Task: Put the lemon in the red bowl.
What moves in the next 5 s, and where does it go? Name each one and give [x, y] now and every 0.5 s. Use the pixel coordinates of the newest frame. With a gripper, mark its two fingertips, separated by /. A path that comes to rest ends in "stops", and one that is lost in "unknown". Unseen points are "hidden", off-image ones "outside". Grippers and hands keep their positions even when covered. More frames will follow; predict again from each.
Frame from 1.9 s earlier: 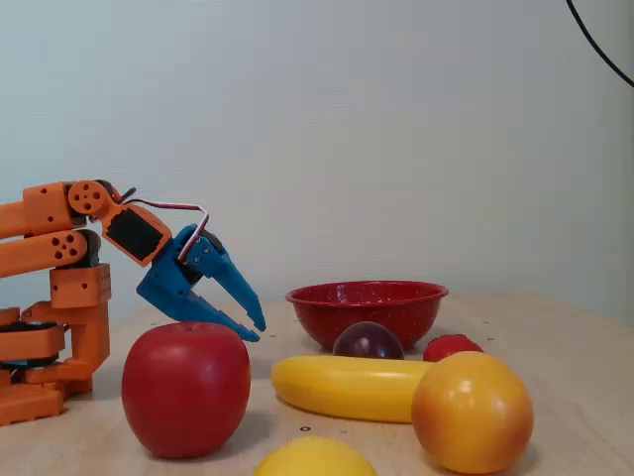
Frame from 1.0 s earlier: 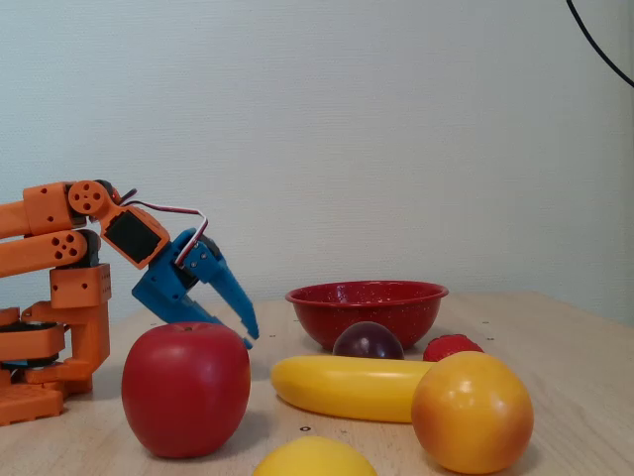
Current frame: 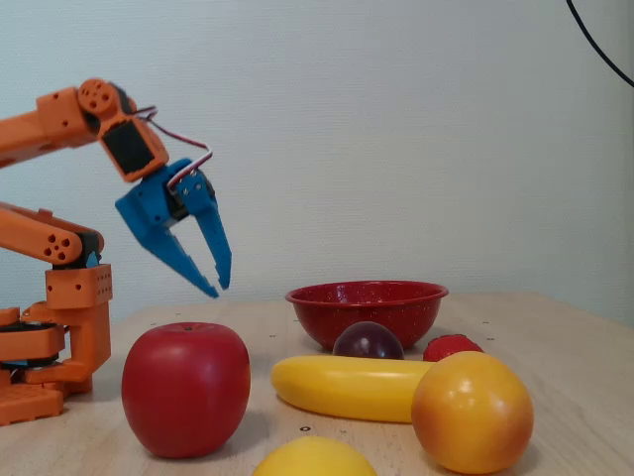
blue robot gripper: [216, 296]/[225, 288] [221, 248]/[232, 242] [235, 212]/[247, 205] [227, 232]/[241, 225] [170, 313]/[262, 276] [141, 388]/[375, 268] [125, 468]/[402, 313] [130, 474]/[418, 386] [158, 474]/[445, 401] [178, 474]/[465, 409] [182, 474]/[465, 426]

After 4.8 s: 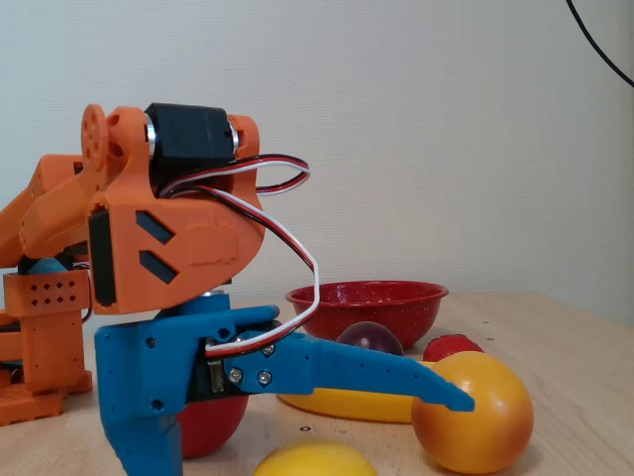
yellow lemon: [315, 472] [315, 471] [306, 471] [293, 473] [298, 472] [306, 471] [293, 472] [293, 474] [300, 473] [298, 434] [319, 271]
blue robot gripper: [182, 474]/[472, 407] [182, 474]/[455, 456] [186, 474]/[431, 474] [190, 474]/[415, 474] [190, 474]/[444, 474] [197, 474]/[436, 474] [208, 474]/[411, 474] [220, 474]/[402, 474] [228, 474]/[401, 474] [230, 447]/[382, 442] [274, 300]/[387, 273]

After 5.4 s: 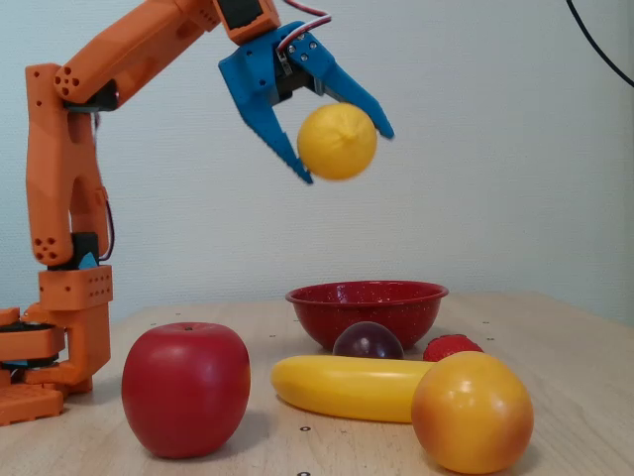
yellow lemon: [337, 141] [308, 180] [324, 260] [338, 308] [339, 313] [339, 316] stops
blue robot gripper: [310, 182]/[391, 137] [286, 208]/[346, 180] [298, 272]/[357, 258] [309, 277]/[364, 256] [283, 236]/[310, 224] [267, 231]/[276, 223] [266, 278]/[274, 269] [266, 326]/[271, 315] [256, 346]/[261, 336] stops

